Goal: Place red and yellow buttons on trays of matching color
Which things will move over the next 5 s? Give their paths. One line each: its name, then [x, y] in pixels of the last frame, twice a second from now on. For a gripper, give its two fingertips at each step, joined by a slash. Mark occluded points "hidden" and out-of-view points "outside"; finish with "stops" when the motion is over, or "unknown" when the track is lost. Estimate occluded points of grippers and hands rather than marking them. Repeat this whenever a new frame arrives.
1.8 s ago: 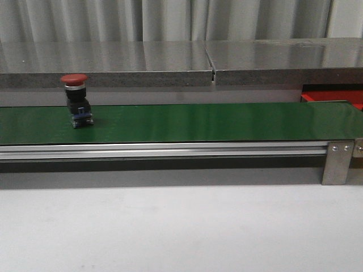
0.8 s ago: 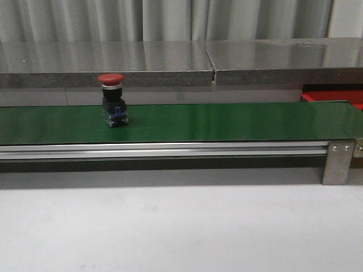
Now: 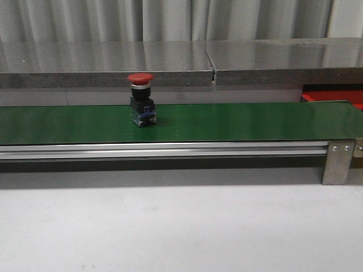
red push button: [142, 99] [160, 99] [178, 99] [195, 99] [213, 99] [230, 98] [248, 98] [266, 98] [284, 98] [302, 94] [319, 89]
yellow push button: hidden hidden [0, 116] [4, 111] [10, 102] [26, 102] [43, 101] [62, 101] [80, 100] [98, 100] [117, 100]
robot's right gripper: outside outside outside outside outside outside outside [323, 61]/[360, 58] [283, 86]/[316, 82] [287, 87]/[304, 85] [345, 30]/[362, 30]

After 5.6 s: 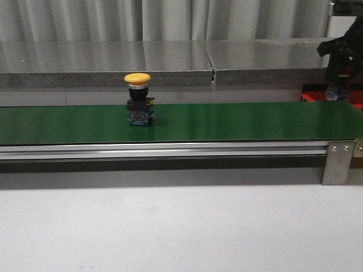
red push button: [340, 83] [346, 93] [350, 100] stops
yellow push button: [140, 100] [157, 99] [174, 99] [190, 99] [210, 99] [227, 98] [246, 97] [265, 97] [282, 97] [296, 98] hidden
robot's right gripper: [333, 76]/[349, 76] [335, 88]/[350, 89] [341, 91]/[356, 92] [334, 90]/[362, 92] [342, 49]/outside [360, 6]/outside [345, 51]/outside [291, 67]/[319, 67] [279, 86]/[307, 85] [284, 95]/[298, 94] [355, 45]/outside

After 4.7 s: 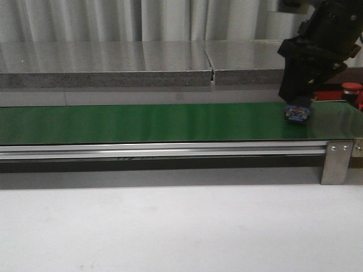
robot's right gripper: [289, 92]/[303, 91] outside outside outside outside outside outside outside outside outside outside

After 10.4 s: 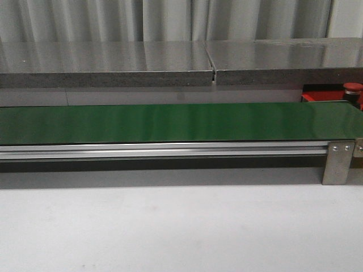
red push button: hidden hidden hidden hidden hidden [0, 106] [12, 104] [25, 102] [38, 100] [57, 100] [75, 100]

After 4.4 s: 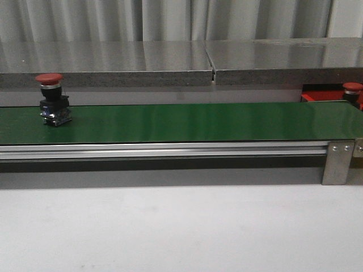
red push button: [53, 100] [71, 100] [89, 99] [106, 99] [124, 99] [142, 99] [159, 98] [177, 98] [195, 98] [212, 98] [229, 97]
yellow push button: hidden hidden hidden hidden hidden hidden hidden hidden [1, 105] [10, 104] [25, 104]

